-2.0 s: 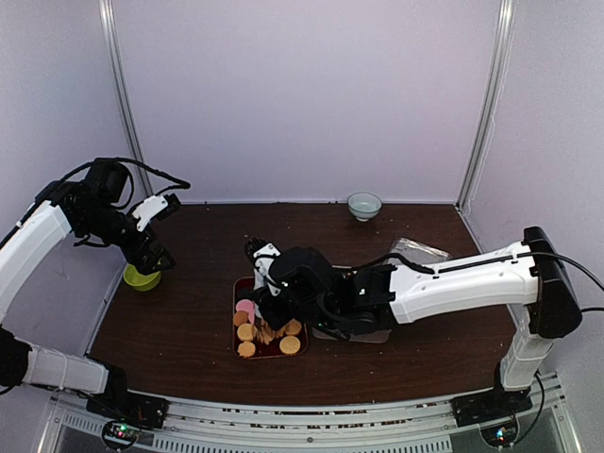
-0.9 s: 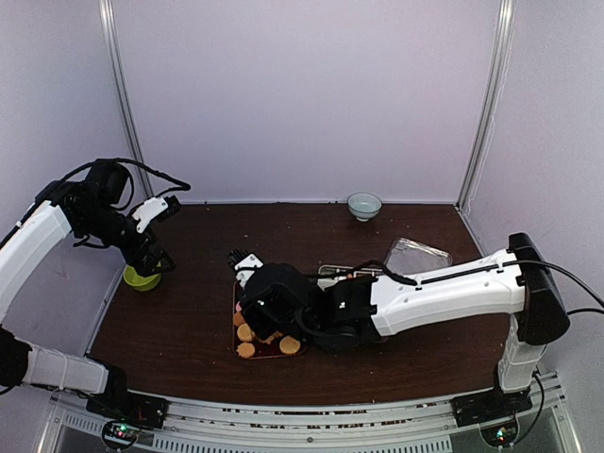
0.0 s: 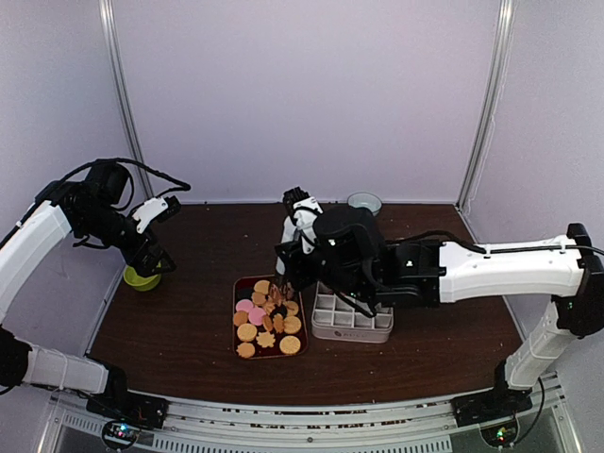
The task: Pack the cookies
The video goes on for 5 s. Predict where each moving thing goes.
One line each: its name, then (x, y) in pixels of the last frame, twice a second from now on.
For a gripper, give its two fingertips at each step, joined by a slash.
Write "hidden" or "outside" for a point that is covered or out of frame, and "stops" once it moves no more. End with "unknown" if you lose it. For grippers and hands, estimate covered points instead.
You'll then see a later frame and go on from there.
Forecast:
metal tongs with white handle: (285, 260) (273, 285) (250, 300) (202, 312) (172, 318) (170, 320) (176, 323) (180, 325) (185, 321) (203, 285) (217, 266)
robot's left gripper: (157, 242)/(174, 268) (158, 243)/(175, 268) (158, 243)/(175, 268) (158, 243)/(175, 268) (169, 297)/(174, 319) (157, 312)/(164, 329) (166, 324)/(169, 329) (172, 314)/(177, 322) (160, 319)/(165, 329) (175, 312)/(176, 312) (221, 283)/(221, 283)
robot's right gripper: (276, 251)/(288, 245) (261, 279)/(274, 271) (250, 302)/(267, 289) (255, 298)/(264, 291) (270, 295)/(279, 289) (275, 290)/(285, 284) (278, 289)/(288, 283) (279, 289)/(289, 283) (280, 290)/(290, 284) (275, 283)/(295, 273) (260, 259)/(280, 255)

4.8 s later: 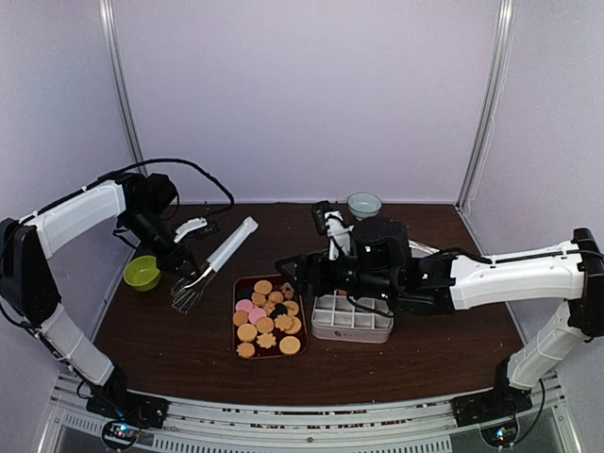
metal tongs with white handle: (213, 265) (221, 268) (228, 270) (235, 278) (256, 287) (275, 296) (276, 303) (277, 310) (273, 311) (268, 311) (266, 310)
robot's left gripper: (200, 279)/(200, 280) (224, 287)/(224, 288) (221, 292)/(220, 292) (216, 296)/(216, 297) (216, 292)/(211, 303) (182, 259)/(190, 281) (173, 254)/(186, 280) (163, 247)/(180, 274) (165, 248)/(181, 275) stops
robot's right gripper: (275, 267)/(302, 259) (243, 261)/(254, 259) (243, 252)/(247, 253) (234, 254)/(237, 255) (239, 262)/(243, 262) (279, 288)/(288, 283) (277, 297)/(286, 290) (269, 307)/(280, 299) (268, 310)/(281, 300) (259, 310)/(273, 299) (257, 310)/(269, 300)

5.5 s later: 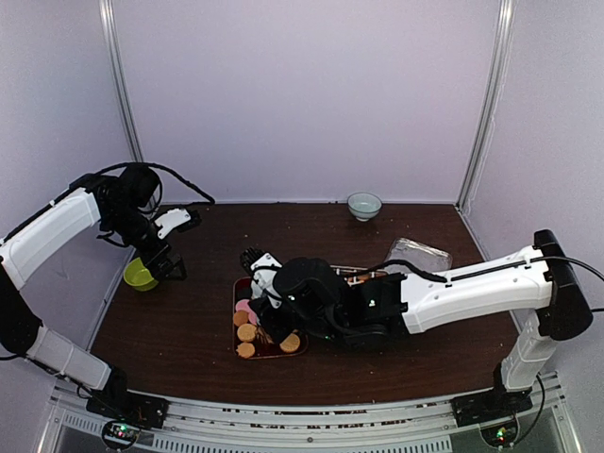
metal tongs with white handle: (263, 309) (263, 306) (264, 305) (266, 310) (269, 306) (323, 273) (386, 251) (398, 260) (393, 259) stops
flower-shaped tan cookie: (266, 338) (266, 338) (266, 338) (265, 336) (267, 330) (313, 299) (372, 277) (389, 285) (386, 285) (383, 286) (381, 292)
robot's right gripper: (251, 305)/(261, 296) (255, 302)/(264, 293) (252, 295)/(263, 286) (256, 303)/(271, 292) (258, 303)/(268, 296) (317, 241)/(327, 237) (395, 248)/(405, 245) (391, 249)/(401, 245) (387, 247)/(397, 244) stops

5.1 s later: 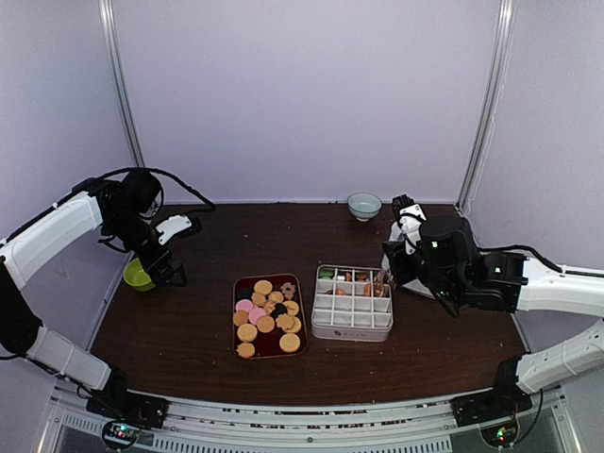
metal tongs with white handle: (389, 259) (385, 244) (302, 284) (282, 294) (270, 300) hidden hidden hidden hidden (316, 260) (328, 267)
flower-shaped tan cookie: (284, 322) (284, 322) (284, 322) hidden hidden hidden hidden hidden hidden (314, 288) (327, 297)
robot's right gripper: (384, 245)/(398, 240) (379, 230)/(389, 226) (293, 273)/(305, 264) (254, 287)/(269, 276) (257, 288)/(269, 278) (258, 290)/(270, 281) (257, 294)/(272, 282) (259, 293)/(269, 285) (267, 275)/(277, 268) (317, 246)/(328, 241) (319, 258)/(330, 252)

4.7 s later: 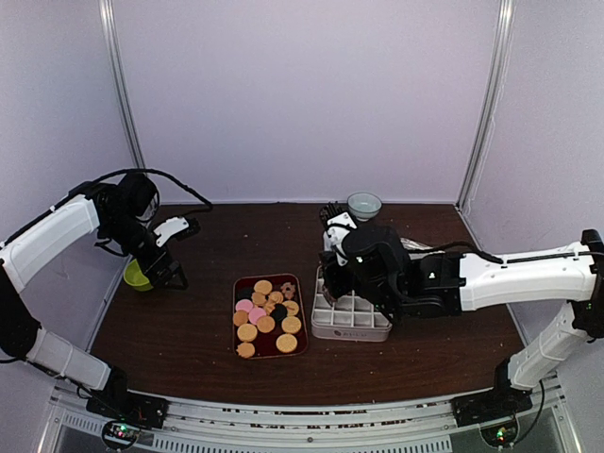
metal tongs with white handle: (328, 267) (327, 268) (326, 269) (325, 269) (325, 269) (324, 269) (323, 263) (315, 259) (265, 320) (221, 344) (178, 378)
flower-shaped tan cookie: (328, 295) (327, 298) (327, 300) (326, 301) (324, 301) (323, 302) (321, 306) (321, 306) hidden hidden hidden
robot's left gripper: (172, 263)/(186, 287) (171, 263)/(186, 287) (171, 263)/(186, 286) (171, 263)/(186, 286) (171, 263)/(186, 286) (171, 263)/(186, 287) (171, 263)/(186, 287) (169, 261)/(184, 285) (144, 247)/(166, 273) (164, 264)/(179, 283) (189, 304)/(191, 323)
robot's right gripper: (321, 255)/(332, 250) (318, 257)/(329, 251) (317, 256)/(330, 250) (320, 249)/(333, 243) (318, 252)/(329, 247) (317, 254)/(327, 249) (318, 249)/(329, 243) (303, 247)/(320, 237) (249, 274)/(266, 262) (239, 269)/(251, 260) (269, 292)/(279, 284)

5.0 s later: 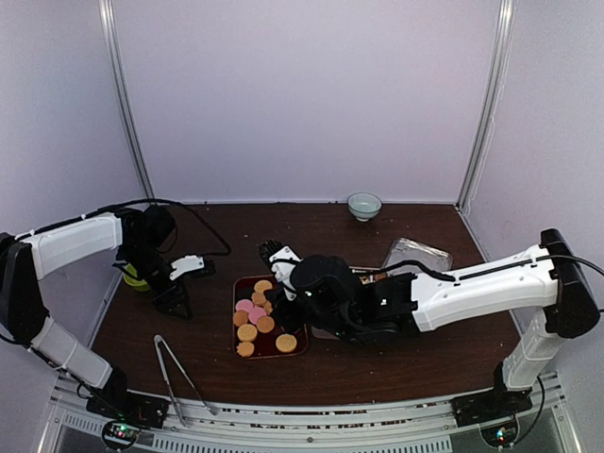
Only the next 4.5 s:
metal tongs with white handle: (178, 378) (178, 378) (178, 377) (198, 348) (208, 333) stops
robot's left gripper: (188, 300)/(191, 318) (178, 340)/(172, 360) (171, 333)/(166, 352) (196, 277)/(193, 301) (192, 272)/(198, 297) (190, 305)/(196, 323) (188, 303)/(194, 316) (185, 289)/(193, 302) (191, 306)/(198, 314) (188, 273)/(195, 284)
robot's right gripper: (266, 293)/(277, 285) (286, 280)/(297, 274) (294, 276)/(305, 269) (299, 274)/(310, 269) (301, 275)/(311, 269) (301, 275)/(311, 269) stops

